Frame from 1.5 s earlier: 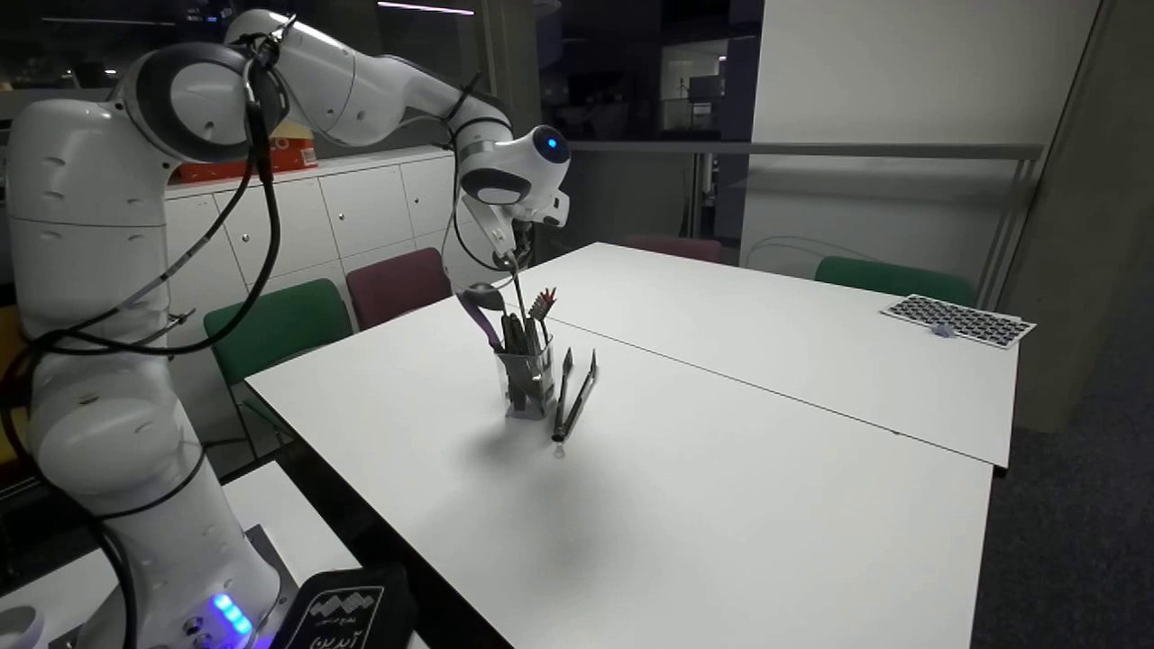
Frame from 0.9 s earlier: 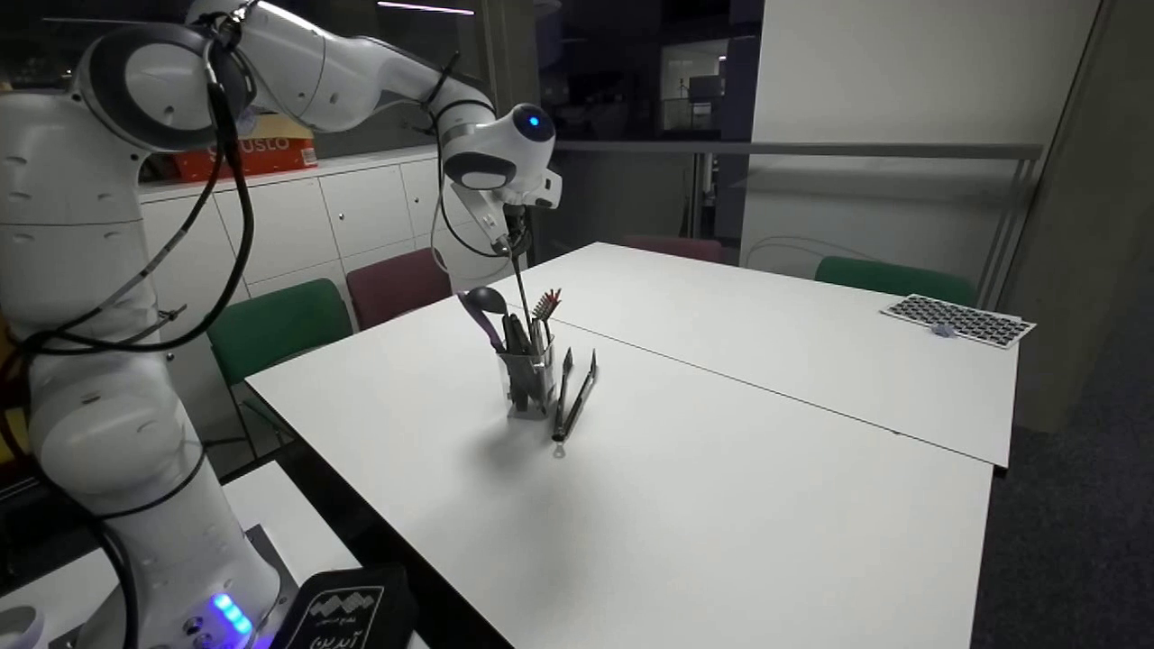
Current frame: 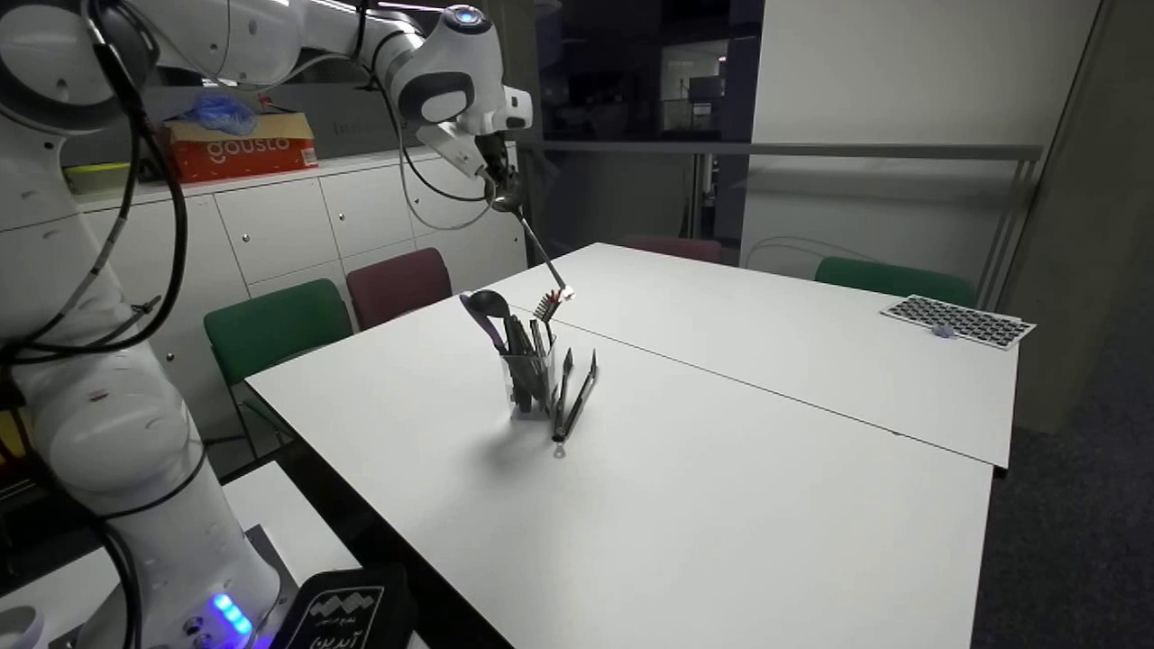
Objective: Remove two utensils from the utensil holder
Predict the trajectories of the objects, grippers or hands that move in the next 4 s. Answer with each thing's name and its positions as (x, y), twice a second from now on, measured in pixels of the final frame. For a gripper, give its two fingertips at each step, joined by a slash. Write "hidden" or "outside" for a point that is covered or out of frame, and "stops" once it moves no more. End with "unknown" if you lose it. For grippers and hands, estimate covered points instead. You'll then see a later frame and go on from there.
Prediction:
metal ladle: (528, 231) (536, 301) (543, 371) (551, 389) (560, 409) (576, 431) (615, 440) (648, 438) (651, 436)
gripper: (494, 187)/(493, 186) (534, 234)/(533, 232) (560, 313)/(560, 311) (580, 340)/(580, 339) (594, 366)/(594, 364) (604, 386)/(604, 384) (608, 375)/(611, 364) (611, 362)/(616, 337) (563, 286)/(560, 260)

